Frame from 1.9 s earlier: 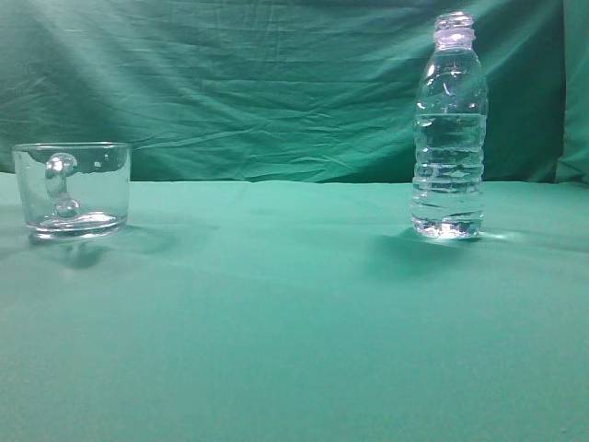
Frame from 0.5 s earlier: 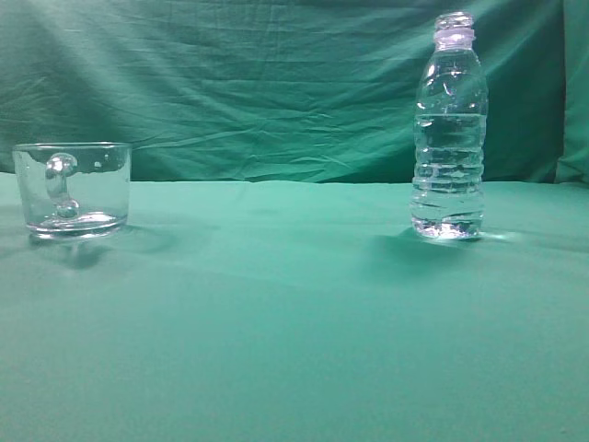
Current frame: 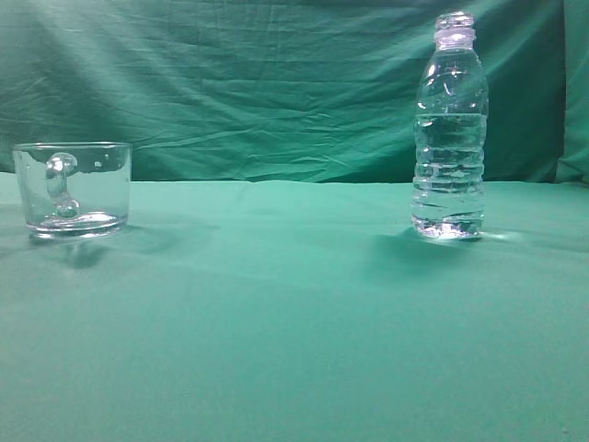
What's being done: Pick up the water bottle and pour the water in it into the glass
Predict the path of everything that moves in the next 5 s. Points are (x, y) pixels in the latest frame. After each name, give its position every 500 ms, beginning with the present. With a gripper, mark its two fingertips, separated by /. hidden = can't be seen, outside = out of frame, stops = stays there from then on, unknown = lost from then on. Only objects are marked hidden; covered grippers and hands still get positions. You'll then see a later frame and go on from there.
clear plastic water bottle: (450, 130) (450, 130) (450, 130) (450, 130) (450, 130) (450, 130) (455, 130) (425, 69) (336, 29) (233, 71) (194, 103)
robot's right gripper: outside outside outside (494, 35)/(556, 63) (443, 108)/(499, 124) (418, 138)/(465, 152) (427, 145)/(451, 152) (394, 83)/(416, 90) (308, 44)/(331, 40) (209, 91)/(228, 78) (177, 135)/(190, 114)

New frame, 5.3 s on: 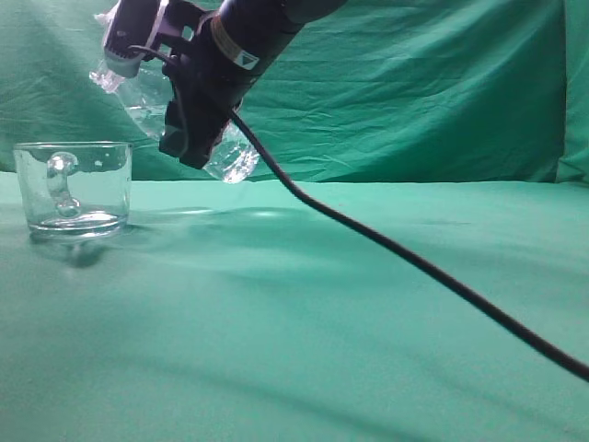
clear plastic water bottle: (175, 122) (172, 120) (173, 117) (192, 112) (194, 113) (195, 114) (196, 114) (197, 114) (197, 114) (195, 115) (194, 105)
robot's right gripper: (170, 148)/(177, 124) (174, 147)/(177, 122) (170, 143)/(173, 117) (193, 137)/(195, 111) (196, 137)/(195, 110) (198, 137)/(193, 110) (199, 137)/(193, 110) (199, 137)/(192, 110) (200, 137)/(193, 110) (199, 137)/(192, 110) (176, 148)/(186, 124)

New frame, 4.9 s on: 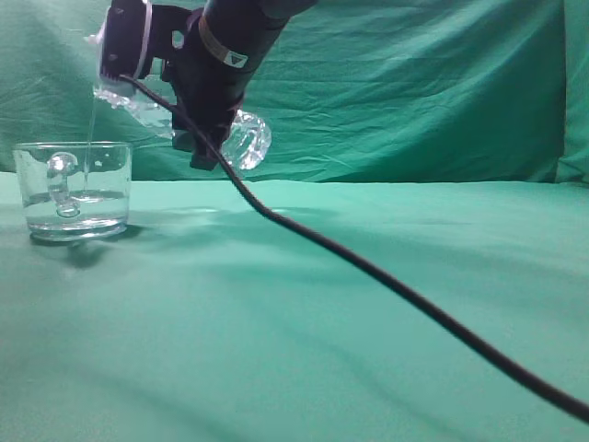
clear plastic water bottle: (186, 118) (220, 65) (276, 5) (419, 0) (449, 42) (474, 85) (499, 128) (484, 131) (459, 130) (450, 130) (450, 130)
robot's right gripper: (185, 143)/(186, 116) (203, 87)/(230, 79) (258, 1)/outside outside outside (511, 70)/(539, 69) (476, 150)/(503, 150) (465, 142)/(492, 142) (427, 148)/(451, 150) (411, 146)/(454, 149) outside

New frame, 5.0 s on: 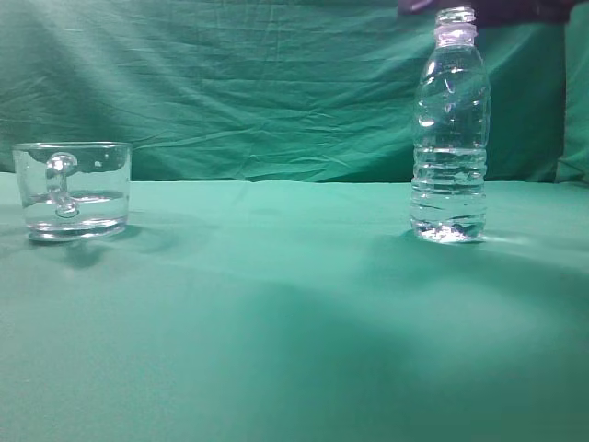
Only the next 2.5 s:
robot's right gripper: (428, 1)/(481, 14) outside stops

